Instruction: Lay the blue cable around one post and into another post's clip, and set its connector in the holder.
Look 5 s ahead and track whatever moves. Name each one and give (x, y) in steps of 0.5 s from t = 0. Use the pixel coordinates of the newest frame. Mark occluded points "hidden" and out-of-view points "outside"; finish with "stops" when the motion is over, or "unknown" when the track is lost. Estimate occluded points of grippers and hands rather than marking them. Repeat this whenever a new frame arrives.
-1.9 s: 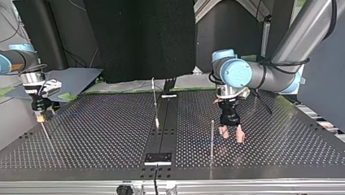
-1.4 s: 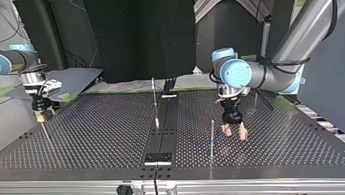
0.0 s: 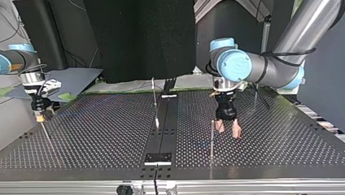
robot's left gripper: (226, 126) (223, 123) (219, 119) (220, 115) (219, 112) (219, 107) (215, 110) (208, 104) (207, 103) (207, 103) (214, 104)

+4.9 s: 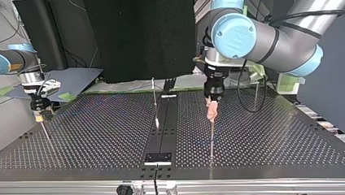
robot's left gripper: (211, 104) (214, 105) (215, 106) (215, 106) (215, 106) (212, 102) (206, 90) (200, 75) (202, 64) (203, 48) (206, 42)

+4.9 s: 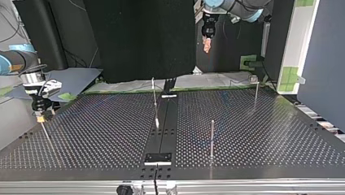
robot's left gripper: (206, 41) (203, 50) (202, 55) (202, 60) (202, 64) (206, 65) (207, 62) stops
robot's right gripper: (46, 116) (46, 116) (46, 116) (47, 116) (48, 116) (48, 116) (48, 116) (50, 116) (52, 116) (55, 116) (59, 113)

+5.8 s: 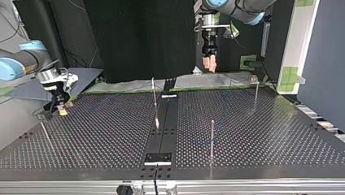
robot's left gripper: (209, 62) (209, 63) (209, 63) (208, 59) (207, 55) (209, 54) stops
robot's right gripper: (66, 109) (71, 105) (84, 101) (105, 89) (121, 77) (137, 70) (150, 62) (160, 52) (175, 39) (166, 36) (158, 38)

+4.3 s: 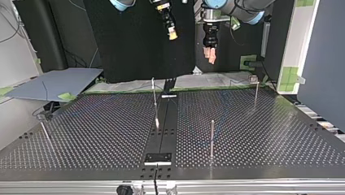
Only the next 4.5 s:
robot's right gripper: (173, 35) (160, 38) (157, 38) stops

